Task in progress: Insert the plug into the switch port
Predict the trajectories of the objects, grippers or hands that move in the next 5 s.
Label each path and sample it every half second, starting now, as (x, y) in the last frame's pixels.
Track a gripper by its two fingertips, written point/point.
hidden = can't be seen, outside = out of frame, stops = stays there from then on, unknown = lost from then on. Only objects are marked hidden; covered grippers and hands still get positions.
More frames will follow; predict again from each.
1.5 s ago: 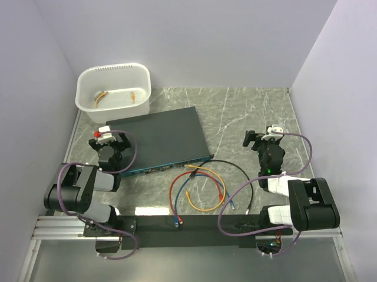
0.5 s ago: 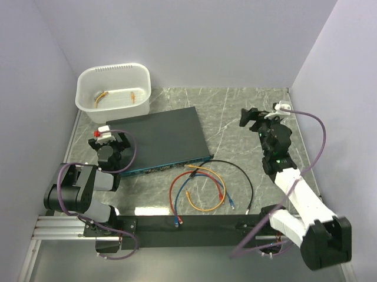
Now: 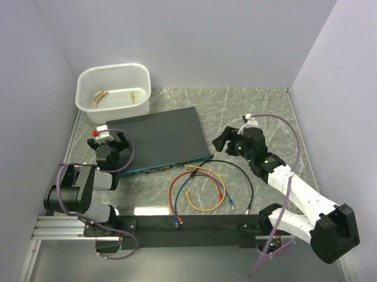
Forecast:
yellow network cable: (207, 190) (207, 190) (207, 190) (207, 190) (207, 191) (191, 198) (188, 199) (187, 195) (185, 194) (184, 197) (181, 202)
red network cable: (190, 189) (190, 189) (190, 189) (190, 189) (190, 189) (190, 197) stops
robot's left gripper: (103, 138)/(122, 132) (100, 126)/(118, 117) (121, 136)/(135, 128) (129, 151)/(142, 144) (130, 152)/(143, 146) (130, 153)/(143, 146) (131, 153)/(145, 147) (153, 154)/(167, 153) (166, 155)/(175, 153) (173, 157)/(179, 156) (176, 156)/(182, 155)
robot's right gripper: (213, 141)/(227, 144) (203, 158)/(217, 155) (193, 164)/(203, 160) (189, 167)/(197, 164) (188, 169)/(196, 165) (190, 170)/(191, 169) (190, 171)/(190, 171) (189, 166)/(189, 166) (185, 163)/(185, 163) (184, 165)/(184, 165) (179, 167)/(179, 167)

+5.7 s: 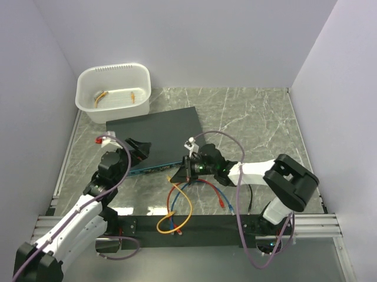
yellow network cable: (176, 210) (176, 210) (184, 203) (195, 194) (192, 187) (191, 184) (191, 183) (193, 183) (188, 181) stops
black network cable: (230, 181) (230, 181) (237, 180) (245, 180) stops
red network cable: (190, 198) (190, 198) (195, 194) (202, 188) stops
blue network cable: (197, 200) (197, 200) (202, 198) (209, 196) stops
robot's left gripper: (136, 150)/(150, 143) (131, 156)/(145, 147) (133, 156)/(147, 148) (134, 158)/(149, 151) (138, 152)/(153, 145) (139, 150)/(154, 144) (138, 150)/(152, 145) (137, 152)/(151, 147) stops
robot's right gripper: (171, 181)/(171, 181) (172, 185)/(172, 185) (188, 179)/(188, 179) (204, 173)/(204, 173) (198, 169)/(198, 169) (199, 165)/(199, 165) stops

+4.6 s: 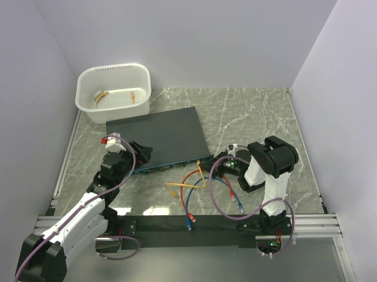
yellow network cable: (189, 181) (189, 181) (189, 180) (189, 180) (188, 181) (187, 181) (191, 177) (197, 175) (201, 175) stops
red network cable: (203, 188) (203, 188) (203, 188) (203, 188) (203, 188) (203, 188) (204, 183) stops
blue network cable: (209, 196) (209, 196) (209, 196) (209, 196) (209, 196) (209, 196) (211, 192) (213, 189) (213, 190) stops
robot's right gripper: (200, 165)/(200, 165) (200, 164)/(200, 164) (199, 164)/(199, 164) (199, 164)/(199, 164) (199, 164)/(199, 164) (198, 165)/(198, 165) (200, 158)/(200, 158) (200, 155)/(200, 155) (204, 150)/(205, 157) (217, 138)/(222, 140) (230, 156)/(238, 159)

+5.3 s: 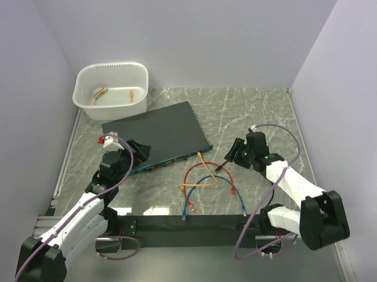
black network cable: (252, 176) (250, 174) (245, 168) (238, 157) (236, 157) (235, 159) (235, 161) (233, 156) (227, 146) (218, 133) (213, 130)
red network cable: (206, 180) (206, 180) (206, 180) (206, 180) (206, 180) (205, 179) (204, 177) (204, 172) stops
robot's left gripper: (135, 152)/(149, 146) (134, 155)/(148, 148) (133, 155)/(147, 148) (151, 134)/(164, 131) (158, 132)/(170, 131) (153, 136)/(166, 135) (151, 138)/(164, 137) (151, 139)/(164, 138) (151, 138)/(165, 136) (178, 141)/(186, 143) (193, 149)/(202, 154)
robot's right gripper: (225, 158)/(235, 162) (218, 163)/(226, 166) (218, 161)/(218, 161) (216, 133)/(216, 133) (218, 151)/(228, 154) (220, 165)/(227, 166) (221, 167)/(224, 167) (222, 164)/(223, 164) (220, 156)/(220, 156) (201, 141)/(201, 141) (200, 135)/(200, 135)

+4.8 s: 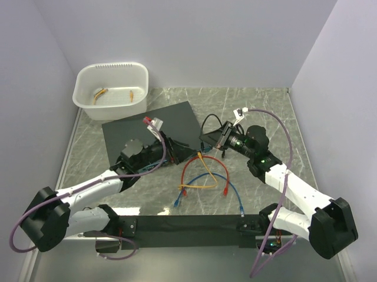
black network cable: (214, 130) (212, 130) (213, 131) (222, 128) (213, 138) (204, 151) (203, 159) (204, 165) (212, 164) (218, 162) (218, 160)
robot's left gripper: (188, 145)/(196, 150) (199, 145)/(207, 151) (208, 149)/(208, 149) (195, 157)/(196, 157) (191, 173)/(192, 174) (179, 176)/(180, 177) (177, 179)/(178, 180) (175, 181)/(176, 183) (163, 160)/(177, 171) (171, 142)/(181, 139) (180, 139)/(187, 134)
robot's right gripper: (200, 136)/(200, 136) (200, 138)/(200, 138) (201, 138)/(201, 138) (210, 120)/(218, 117) (186, 139)/(190, 139) (178, 165)/(179, 165) (177, 171)/(178, 170) (177, 182)/(177, 182) (183, 182)/(183, 182) (195, 157)/(195, 157) (197, 153)/(197, 153)

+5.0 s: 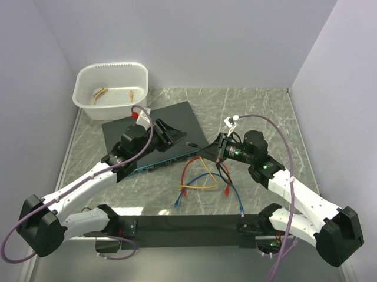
black network cable: (218, 160) (216, 159) (215, 160) (211, 159) (207, 158) stops
robot's left gripper: (180, 138)/(186, 133) (187, 140)/(191, 136) (190, 133)/(190, 133) (190, 134)/(190, 134) (192, 135)/(192, 135) (189, 138)/(189, 138) (190, 137)/(190, 137) (191, 138)/(191, 138) stops
robot's right gripper: (197, 152)/(197, 152) (195, 147)/(195, 147) (193, 149)/(194, 149) (189, 152)/(192, 151) (194, 143)/(193, 143) (197, 134)/(203, 131) (196, 145)/(201, 143) (194, 147)/(199, 145) (193, 146)/(196, 144) stops

